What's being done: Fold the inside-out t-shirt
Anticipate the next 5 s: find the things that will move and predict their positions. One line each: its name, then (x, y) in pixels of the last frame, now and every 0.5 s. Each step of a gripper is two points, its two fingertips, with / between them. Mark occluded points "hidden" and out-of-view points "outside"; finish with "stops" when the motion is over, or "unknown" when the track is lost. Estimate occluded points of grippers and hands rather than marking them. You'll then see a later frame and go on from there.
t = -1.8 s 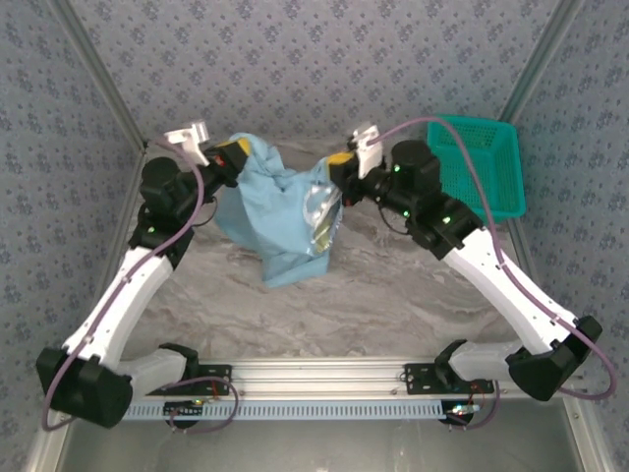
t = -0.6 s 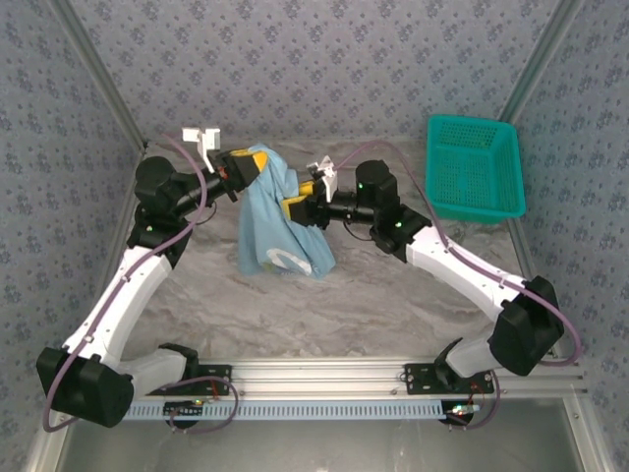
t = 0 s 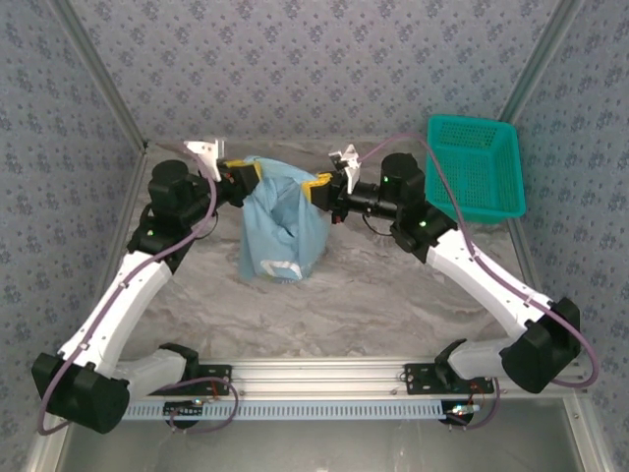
light blue t-shirt: (283, 217) (295, 239) (292, 245) (290, 250) (287, 256) (286, 258) (291, 247) (310, 200) (317, 209) (313, 236) (309, 264)
robot's left gripper: (251, 163)/(257, 164) (264, 193)/(282, 206) (297, 196)/(301, 201) (273, 260)/(273, 260) (260, 271)/(260, 271) (261, 274)/(261, 274) (251, 256)/(251, 256) (248, 151)/(248, 151) (261, 168)/(261, 168) (258, 228)/(258, 228) (258, 227)/(258, 227)
robot's right gripper: (303, 186)/(304, 185) (299, 192)/(300, 191) (299, 198)/(299, 197) (330, 202)/(345, 199) (292, 235)/(311, 228) (277, 243)/(291, 235) (304, 191)/(305, 191) (371, 119)/(372, 119) (362, 122)/(363, 122) (337, 235)/(350, 230) (308, 242)/(320, 237)

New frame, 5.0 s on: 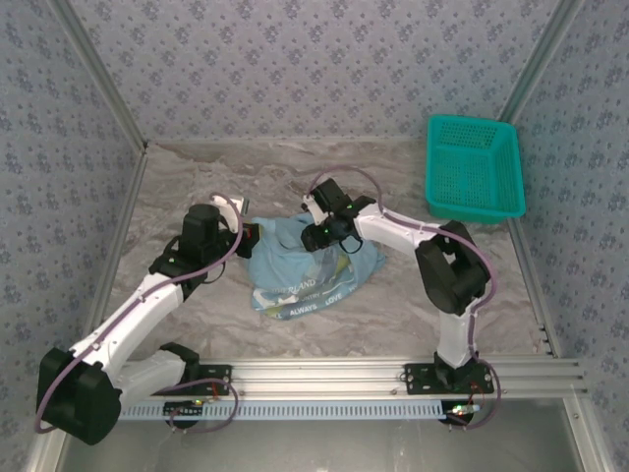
light blue t-shirt: (309, 264) (309, 263) (308, 260) (308, 263) (308, 258) (308, 228) (268, 180) (317, 181) (349, 177) (314, 230) (305, 242)
robot's left gripper: (258, 227)/(258, 227) (257, 222)/(257, 222) (258, 214)/(258, 214) (258, 215)/(258, 215) (255, 228)/(255, 228) (251, 202)/(251, 202) (164, 105)/(164, 105) (220, 92)/(220, 92) (264, 145)/(264, 145) (222, 243)/(222, 243) (228, 251)/(228, 251)
robot's right gripper: (308, 243)/(320, 238) (330, 200)/(330, 200) (306, 218)/(318, 214) (310, 257)/(316, 254) (335, 199)/(335, 199) (351, 184)/(351, 184) (369, 112)/(369, 111) (418, 84)/(419, 84) (382, 39)/(382, 39) (263, 195)/(275, 187) (333, 264)/(356, 253)

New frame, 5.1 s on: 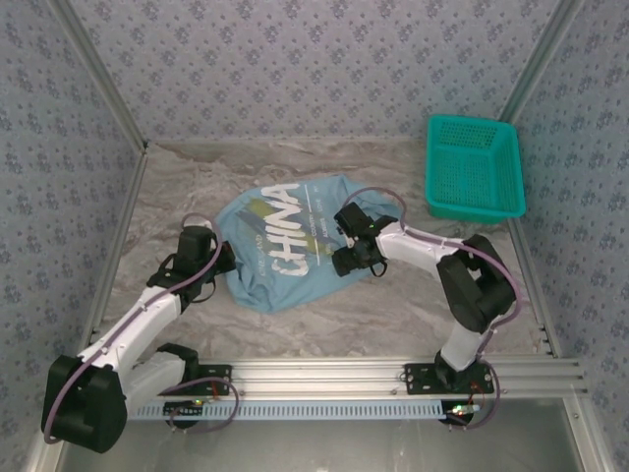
light blue t-shirt: (306, 242) (324, 229) (333, 228) stops
robot's left gripper: (228, 251)/(228, 251) (244, 250)/(244, 250) (259, 259)/(261, 259) (259, 258)/(261, 258) (245, 253)/(257, 251) (281, 258)/(296, 266) (312, 257)/(312, 257) (314, 245)/(314, 245) (313, 244)/(313, 244) (288, 232)/(290, 231) (285, 241)/(302, 246)
robot's right gripper: (342, 267)/(367, 257) (391, 240)/(392, 240) (337, 252)/(354, 241) (309, 276)/(319, 263) (320, 250)/(321, 250) (320, 250)/(321, 250) (329, 249)/(330, 249) (342, 246)/(356, 240) (319, 263)/(336, 259) (333, 247)/(334, 247) (330, 249)/(330, 249)

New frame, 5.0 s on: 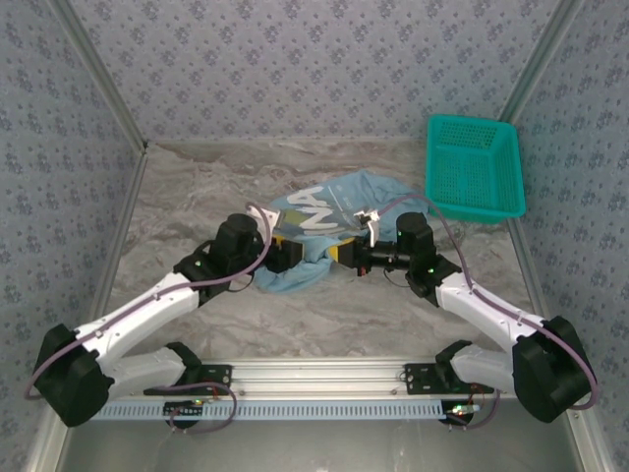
robot's left gripper: (285, 241)/(301, 246) (311, 250)/(320, 255) (326, 250)/(326, 250) (323, 249)/(323, 249) (323, 248)/(323, 248) (322, 248)/(322, 248) (321, 247)/(321, 247) (321, 247)/(321, 247) (311, 237)/(311, 237) (283, 228)/(300, 230) (299, 239)/(315, 250)
robot's right gripper: (330, 249)/(330, 249) (333, 254)/(334, 253) (351, 252)/(359, 249) (341, 261)/(348, 254) (329, 273)/(333, 268) (328, 279)/(331, 276) (328, 269)/(336, 261) (331, 257)/(331, 256) (335, 261)/(335, 261) (328, 240)/(329, 240) (320, 227)/(320, 227)

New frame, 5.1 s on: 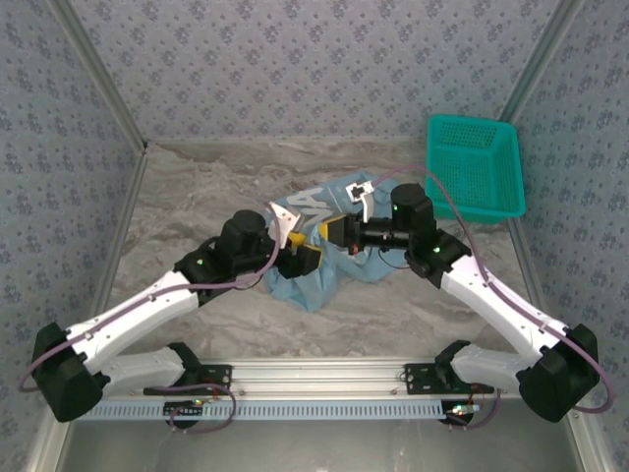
robot's left gripper: (306, 239)/(321, 251) (301, 240)/(304, 242) (298, 245)/(312, 254) (327, 247)/(332, 250) (333, 259)/(333, 259) (325, 252)/(325, 252) (325, 252)/(325, 252) (319, 246)/(320, 247) (301, 232)/(313, 239) (330, 251)/(342, 264) (326, 223)/(341, 233)
robot's right gripper: (320, 228)/(320, 228) (339, 223)/(339, 223) (339, 212)/(339, 212) (341, 210)/(341, 210) (358, 213)/(359, 213) (360, 237)/(369, 233) (334, 257)/(339, 251) (338, 247)/(339, 247) (338, 228)/(339, 228) (335, 215)/(335, 215) (335, 206)/(335, 206)

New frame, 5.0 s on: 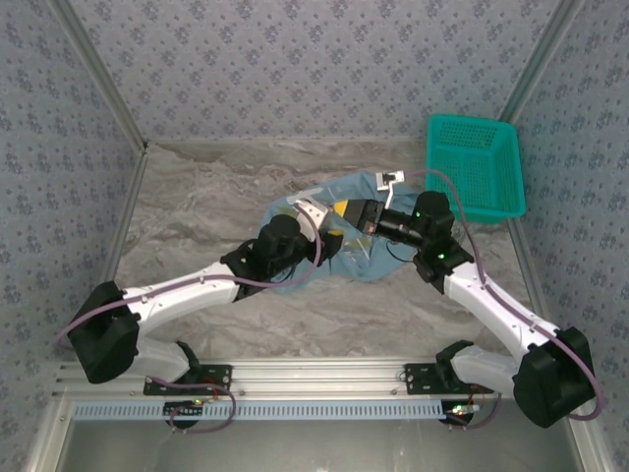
robot's left gripper: (326, 223)/(341, 232) (323, 225)/(323, 225) (302, 236)/(302, 236) (301, 241)/(301, 241) (301, 242)/(301, 242) (297, 236)/(299, 237) (295, 237)/(307, 242) (325, 251)/(332, 257) (315, 243)/(325, 252) (318, 253)/(318, 253) (320, 238)/(320, 238)
robot's right gripper: (335, 207)/(335, 207) (341, 211)/(344, 212) (343, 241)/(356, 234) (329, 272)/(342, 256) (324, 253)/(329, 245) (332, 239)/(333, 239) (339, 231)/(340, 231) (341, 223)/(341, 223) (343, 222)/(344, 222) (343, 221)/(343, 221) (349, 225)/(350, 225)

